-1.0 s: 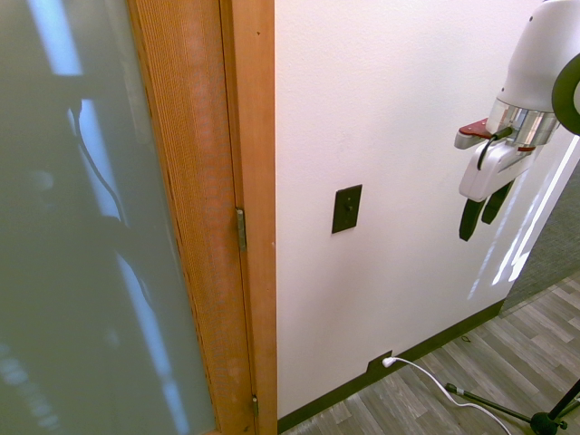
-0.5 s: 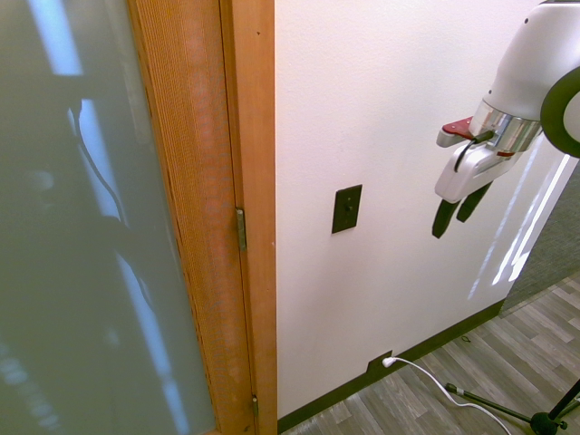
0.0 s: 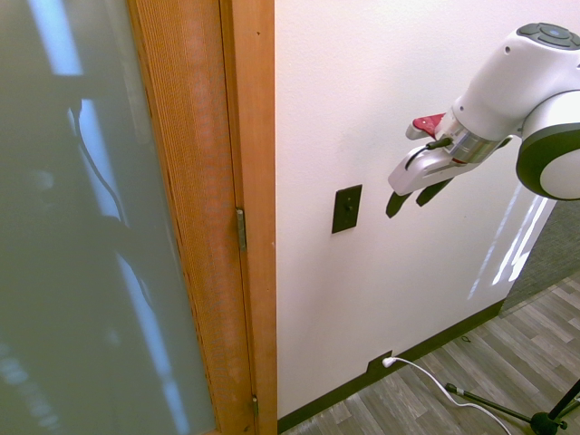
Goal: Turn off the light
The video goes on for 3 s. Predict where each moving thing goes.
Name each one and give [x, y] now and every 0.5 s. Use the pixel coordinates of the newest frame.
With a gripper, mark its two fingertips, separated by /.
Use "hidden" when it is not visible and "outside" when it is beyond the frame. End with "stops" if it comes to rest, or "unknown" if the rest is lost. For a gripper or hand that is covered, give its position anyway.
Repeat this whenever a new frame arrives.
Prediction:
robot gripper: [390, 217]/[420, 205] [355, 204]/[388, 197] [347, 209]/[375, 200] [350, 209]/[367, 204] [351, 209]/[357, 207] [349, 210]/[355, 208] [347, 218]/[353, 216]

